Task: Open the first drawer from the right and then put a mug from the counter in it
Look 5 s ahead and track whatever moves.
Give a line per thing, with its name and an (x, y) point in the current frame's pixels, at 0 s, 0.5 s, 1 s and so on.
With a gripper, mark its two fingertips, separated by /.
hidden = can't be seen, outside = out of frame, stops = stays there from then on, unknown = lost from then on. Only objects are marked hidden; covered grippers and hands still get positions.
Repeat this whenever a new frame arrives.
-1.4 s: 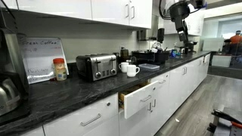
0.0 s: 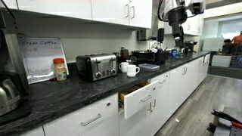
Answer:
gripper: (181, 47)/(179, 46) (170, 59)/(169, 60) (162, 72)/(165, 77) (153, 79)/(157, 87) (150, 80)/(154, 89) (150, 80)/(154, 88) (148, 78)/(152, 86) (144, 79)/(150, 88) (141, 84)/(148, 93) (138, 86)/(147, 93) (138, 89)/(147, 96)

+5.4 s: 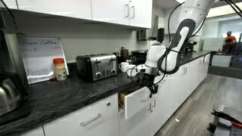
white-fronted wooden drawer: (138, 98) (140, 99) (141, 100) (142, 101) (143, 101) (143, 102) (143, 102) (143, 102) (147, 104) (150, 106) (151, 107)
gripper: (139, 91)/(150, 97) (142, 93)/(153, 98) (145, 93)/(156, 98) (149, 93)/(161, 98) (154, 96)/(167, 100) (150, 88)/(162, 92) (148, 91)/(160, 95) (146, 98)/(158, 101) (151, 100)/(164, 102) (157, 101)/(172, 101) (150, 91)/(164, 93)

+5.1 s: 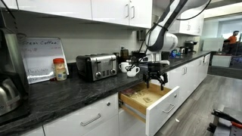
gripper: (148, 88)/(162, 90) (140, 73)/(150, 76) (136, 65)/(143, 69) (132, 64)/(138, 68) (132, 65)/(137, 70) (132, 68)/(137, 73) (131, 71)/(135, 74) (133, 74)/(133, 75) (133, 74)/(134, 75) (132, 75)/(132, 75) (134, 73)/(135, 73)

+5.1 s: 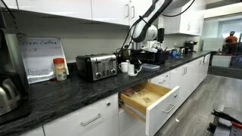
white mug: (133, 69) (139, 71) (144, 74) (147, 81) (148, 90) (148, 97) (147, 98) (145, 99) (144, 98) stops
gripper: (135, 73)/(135, 73) (141, 75)/(142, 75) (146, 78)/(147, 79) (150, 86)/(151, 87) (150, 95)/(151, 95) (151, 104)/(151, 104) (147, 104)/(150, 106) (143, 100)/(152, 105) (140, 91)/(151, 95) (138, 80)/(149, 83) (136, 71)/(146, 75)

